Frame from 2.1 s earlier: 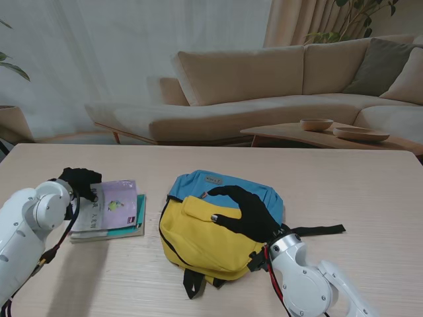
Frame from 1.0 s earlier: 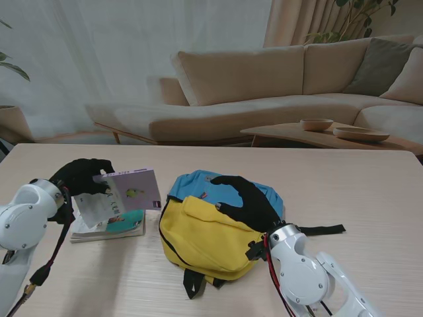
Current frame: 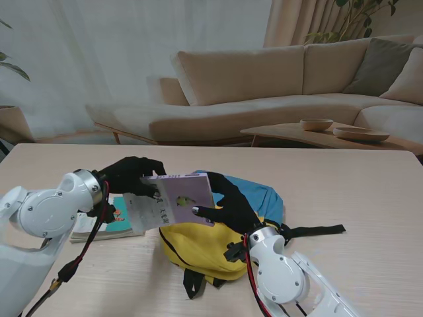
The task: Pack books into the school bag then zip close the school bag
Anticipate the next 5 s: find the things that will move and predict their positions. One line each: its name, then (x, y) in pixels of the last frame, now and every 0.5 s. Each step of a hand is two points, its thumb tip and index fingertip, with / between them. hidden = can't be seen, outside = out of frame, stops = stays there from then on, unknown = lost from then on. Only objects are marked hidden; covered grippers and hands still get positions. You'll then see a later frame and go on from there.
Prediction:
purple and white book: (169, 201) (180, 207) (183, 207) (188, 207) (203, 190) (209, 183) (207, 181) (205, 178) (203, 175) (199, 174) (193, 174)
left robot hand: (158, 195)/(164, 181) (170, 198)/(177, 183) (172, 194)/(180, 180) (164, 182)/(171, 162) (161, 180)/(164, 161) (166, 180)/(167, 159) (166, 181)/(164, 156) (172, 183)/(168, 164) (178, 186)/(173, 171) (174, 180)/(169, 168) (167, 173)/(163, 160)
right robot hand: (193, 210)/(198, 176) (197, 209)/(204, 190) (200, 208)/(206, 191) (204, 203)/(210, 189) (218, 186)/(224, 174) (224, 178)/(230, 166) (223, 176)/(230, 164) (222, 173)/(229, 163) (221, 170)/(228, 161) (218, 173)/(227, 163) (219, 176)/(229, 162)

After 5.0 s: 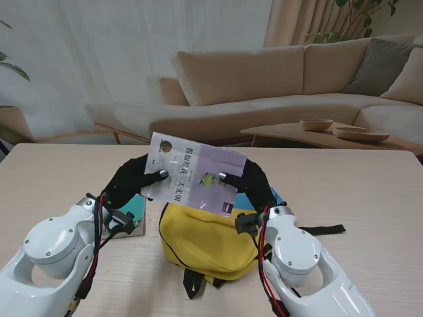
purple and white book: (193, 174) (183, 170) (165, 166) (153, 165) (153, 166) (153, 168) (153, 170) (152, 174) (154, 191) (161, 215) (172, 221)
left robot hand: (167, 173)/(163, 160) (157, 169)/(152, 156) (139, 167)/(135, 155) (128, 166)/(123, 154) (127, 168)/(123, 156) (127, 169)/(123, 157) (127, 170)/(122, 158) (126, 174)/(120, 161) (128, 188)/(122, 174) (138, 208)/(132, 193) (152, 213)/(146, 200)
right robot hand: (219, 176)/(229, 162) (227, 179)/(232, 158) (228, 205)/(226, 181) (213, 240)/(208, 214) (201, 261)/(197, 234) (200, 260)/(199, 237) (204, 243)/(199, 225) (209, 221)/(203, 207) (218, 191)/(214, 178) (225, 171)/(223, 158) (220, 172)/(217, 159)

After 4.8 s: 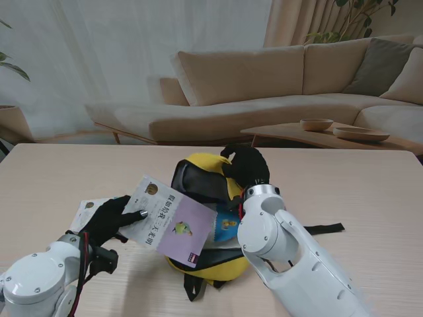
purple and white book: (167, 221) (182, 219) (193, 218) (204, 221) (211, 223) (215, 224) (215, 224) (216, 219) (217, 214) (218, 211) (218, 211)
left robot hand: (147, 213)/(141, 200) (161, 212)/(155, 201) (171, 211)/(165, 201) (184, 213)/(177, 203) (192, 215)/(185, 206) (195, 219)/(188, 209) (196, 221)/(188, 211) (197, 214)/(189, 204) (198, 209)/(189, 199) stops
right robot hand: (223, 168)/(221, 155) (214, 178)/(211, 166) (210, 187)/(206, 174) (208, 193)/(203, 179) (207, 194)/(202, 180) (208, 190)/(204, 177) (210, 183)/(206, 170) (209, 185)/(206, 172) stops

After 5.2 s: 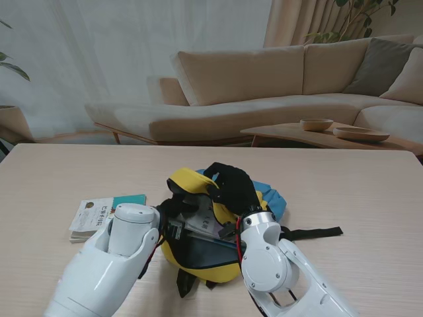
left robot hand: (198, 208)/(189, 197) (195, 205)/(188, 195) (190, 203)/(187, 194) (170, 203)/(162, 190) (149, 201)/(141, 184) (145, 200)/(139, 179) (141, 204)/(139, 181) (121, 206)/(122, 183) (103, 207)/(107, 185) (96, 211)/(101, 190) (98, 220)/(107, 193)
right robot hand: (208, 188)/(204, 174) (208, 188)/(204, 174) (210, 186)/(206, 173) (208, 194)/(203, 181) (203, 217)/(197, 205) (197, 244)/(191, 230) (193, 248)/(190, 224) (196, 232)/(194, 205) (200, 227)/(198, 200) stops

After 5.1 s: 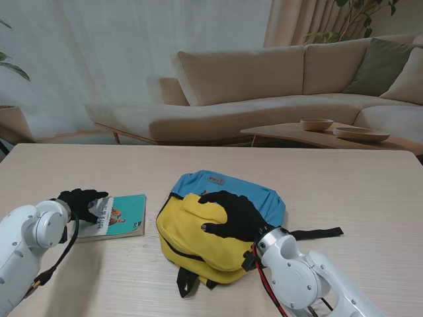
teal and white book: (109, 218) (109, 218) (109, 217) (110, 217) (110, 216) (109, 216) (109, 217) (111, 215) (114, 210) (127, 197) (152, 200)
left robot hand: (98, 221)/(108, 194) (98, 222)/(108, 196) (99, 221)/(106, 195) (100, 221)/(105, 195) (99, 221)/(108, 194) (97, 220)/(102, 194) (95, 218)/(96, 195) (95, 215)/(96, 195) (99, 208)/(101, 191) (110, 198)/(111, 180) (135, 197)/(138, 179)
right robot hand: (202, 227)/(198, 201) (202, 228)/(198, 202) (202, 228)/(198, 203) (202, 229)/(199, 203) (202, 230)/(199, 204) (201, 230)/(198, 204) (201, 229)/(198, 203) (201, 226)/(198, 201) (203, 221)/(199, 195) (206, 212)/(201, 185) (201, 206)/(198, 179)

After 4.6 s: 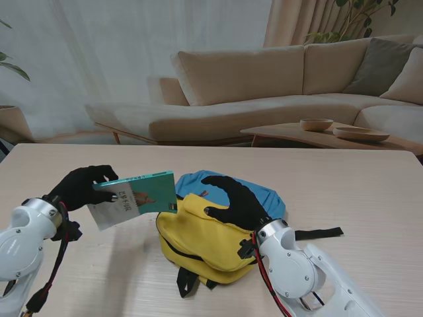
teal and white book: (133, 198) (158, 200) (178, 203) (183, 205) (190, 197) (195, 187) (193, 186) (193, 186) (190, 184) (177, 177) (159, 175)
left robot hand: (116, 197)/(118, 179) (141, 197)/(144, 179) (161, 197)/(165, 179) (163, 197)/(169, 177) (150, 184)/(154, 159) (157, 185)/(156, 166) (168, 186)/(162, 172) (174, 190)/(165, 176) (172, 191)/(163, 175) (161, 182)/(149, 168) (144, 179)/(132, 166)
right robot hand: (205, 210)/(202, 181) (200, 205)/(197, 179) (198, 202)/(197, 179) (200, 202)/(206, 186) (207, 192)/(215, 177) (212, 181)/(221, 169) (211, 180)/(221, 168) (210, 178)/(220, 167) (208, 176)/(218, 164) (212, 177)/(214, 156) (215, 196)/(213, 169)

